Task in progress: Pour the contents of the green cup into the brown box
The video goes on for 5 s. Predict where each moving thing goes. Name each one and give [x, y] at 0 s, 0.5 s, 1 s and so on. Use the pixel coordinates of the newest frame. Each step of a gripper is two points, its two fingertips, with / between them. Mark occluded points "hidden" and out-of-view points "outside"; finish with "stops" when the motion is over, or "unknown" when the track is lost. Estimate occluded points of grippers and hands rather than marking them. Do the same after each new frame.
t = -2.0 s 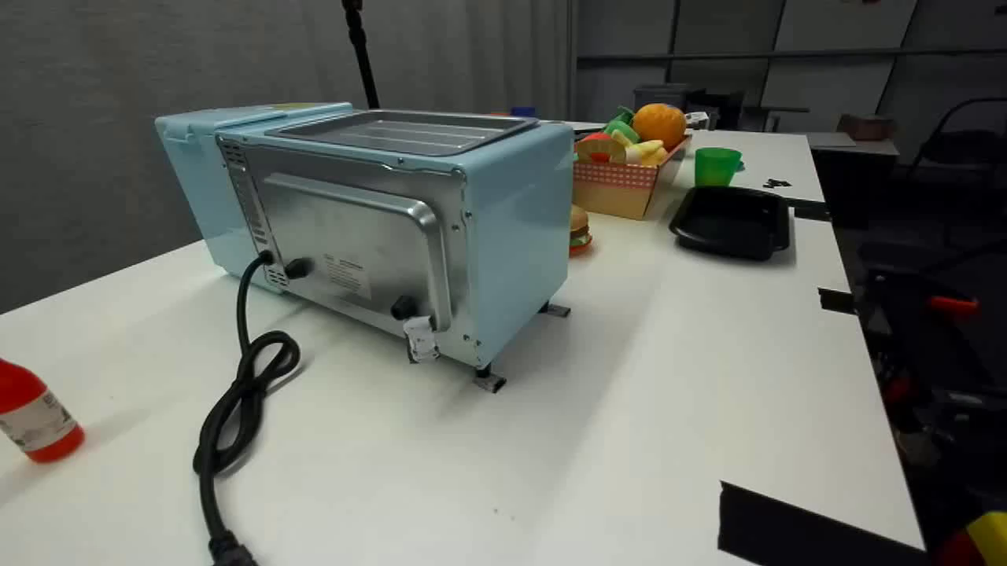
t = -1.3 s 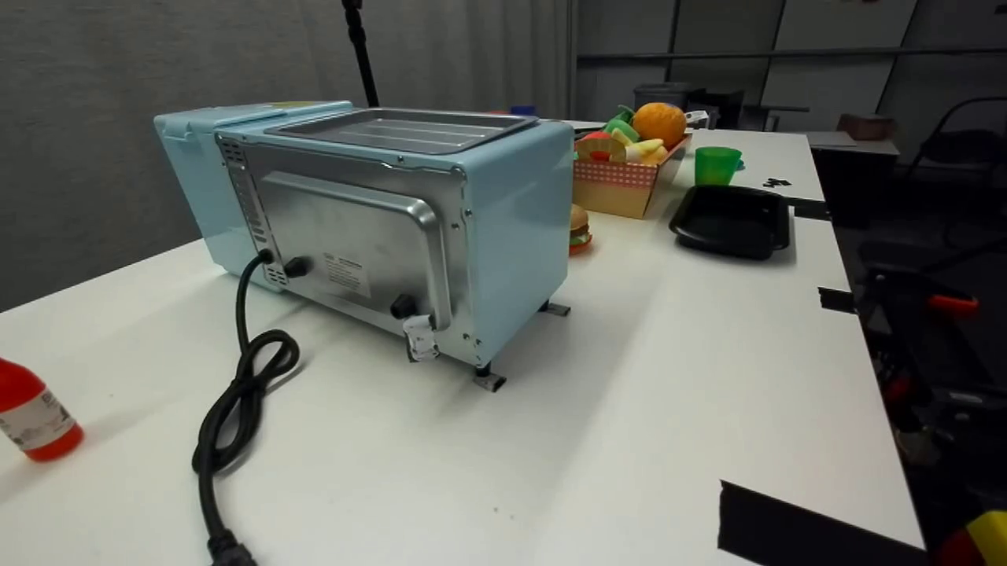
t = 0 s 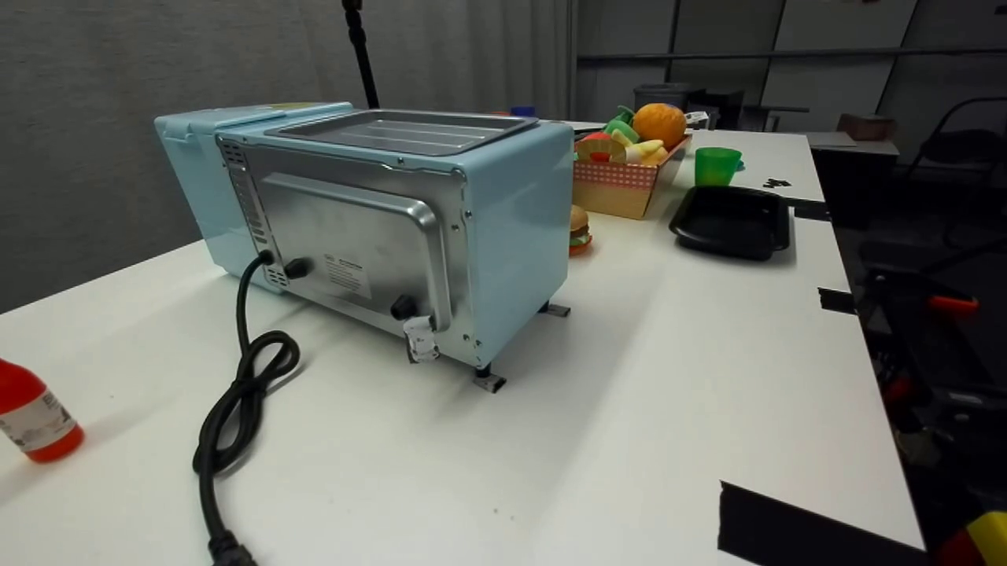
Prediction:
black robot gripper: outside outside outside outside outside outside outside outside outside [721, 33]/[773, 16] [711, 51]/[761, 33]

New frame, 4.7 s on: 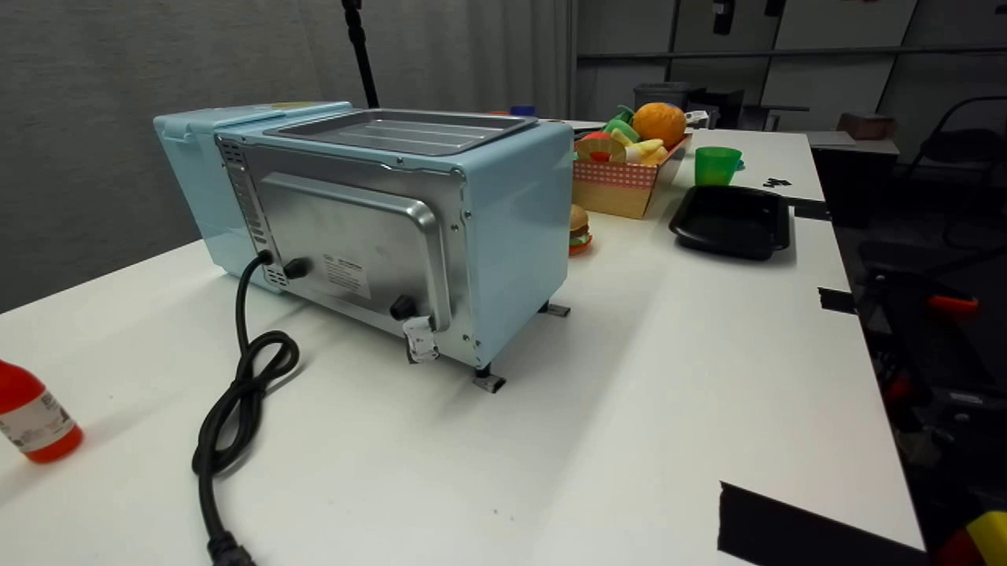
black robot gripper: [721, 33]/[773, 16] [703, 66]/[750, 49] [699, 91]/[742, 73] [704, 100]/[746, 81] [703, 104]/[744, 85] [696, 112]/[736, 93] [695, 126]/[733, 105] [690, 138]/[729, 117] [697, 148]/[735, 126] [707, 155]/[745, 135] [705, 150]/[742, 128]

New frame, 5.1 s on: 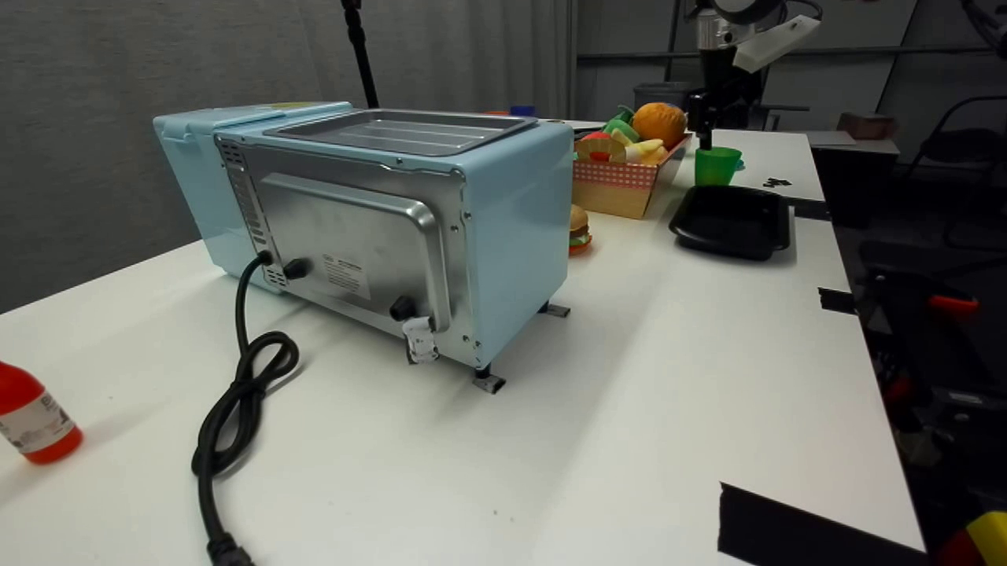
green plastic cup: [716, 168] [716, 168] [716, 168] [716, 168] [716, 168] [716, 168] [716, 168] [716, 168] [715, 167] [715, 163] [718, 144]
black robot gripper: [705, 149]/[741, 127] [706, 154]/[742, 132] [707, 158]/[742, 136] [708, 162]/[743, 140] [710, 168]/[744, 146] [708, 173]/[743, 151] [705, 174]/[739, 152] [701, 174]/[736, 152] [701, 176]/[732, 156] [703, 174]/[731, 155] [706, 155]/[734, 135]

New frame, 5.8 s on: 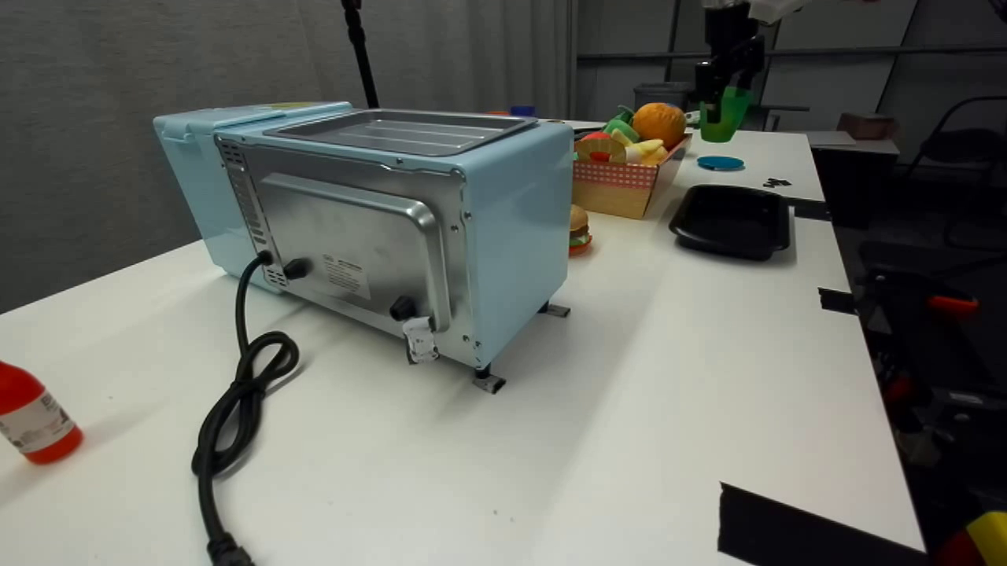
green plastic cup: [722, 115] [710, 93] [675, 80] [628, 78] [590, 86] [577, 72] [566, 58] [578, 47] [590, 36] [602, 28] [600, 17]
small yellow toy food: [717, 131] [704, 111] [669, 97] [622, 93] [584, 102] [569, 85] [557, 69] [568, 57] [579, 44] [592, 35] [602, 25]
black robot gripper: [713, 124]/[740, 104] [701, 100]/[729, 81] [666, 85]/[694, 68] [617, 81]/[649, 65] [579, 91]/[610, 74] [564, 76]/[597, 62] [552, 61]/[587, 51] [565, 50]/[598, 41] [577, 39]/[609, 32] [591, 29]/[619, 24] [588, 15]/[617, 15]

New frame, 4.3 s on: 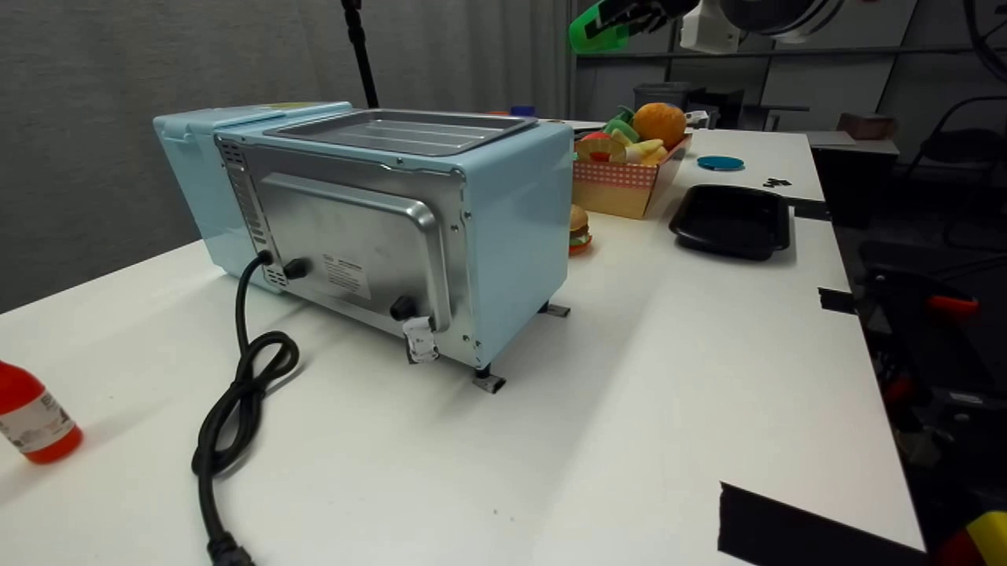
green plastic cup: [598, 30] [605, 24] [595, 9] hidden hidden [585, 2] [580, 2] [602, 3] [653, 27] [698, 52] [725, 90]
small yellow toy food: [587, 38] [597, 32] [607, 17] [625, 73] [643, 129] [627, 141] stops
black robot gripper: [587, 33]/[617, 27] [594, 24]/[621, 21] [582, 5]/[612, 8] outside outside [573, 0]/[604, 0] [569, 0]/[600, 0] [590, 4]/[621, 0] [637, 31]/[673, 16] [683, 59]/[717, 41] [713, 100]/[743, 78]

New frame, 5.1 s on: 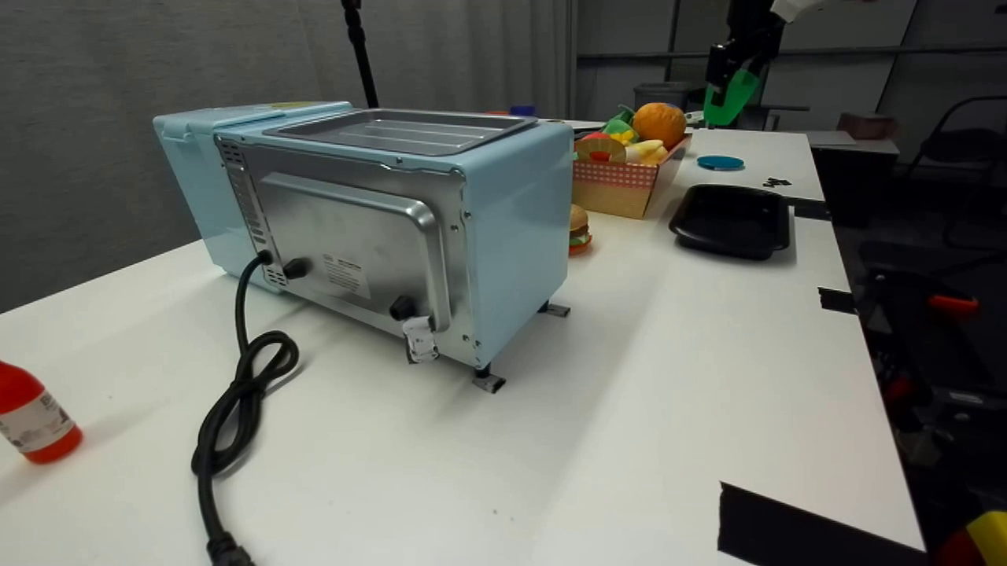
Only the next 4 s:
green plastic cup: [728, 96] [734, 139] [728, 168] [719, 169] stops
black robot gripper: [716, 105]/[746, 83] [723, 147]/[750, 126] [716, 175]/[745, 155] [703, 174]/[734, 155] [697, 160]/[728, 143] [695, 119]/[724, 104] [683, 77]/[709, 67] [657, 57]/[684, 51] [631, 36]/[659, 35]

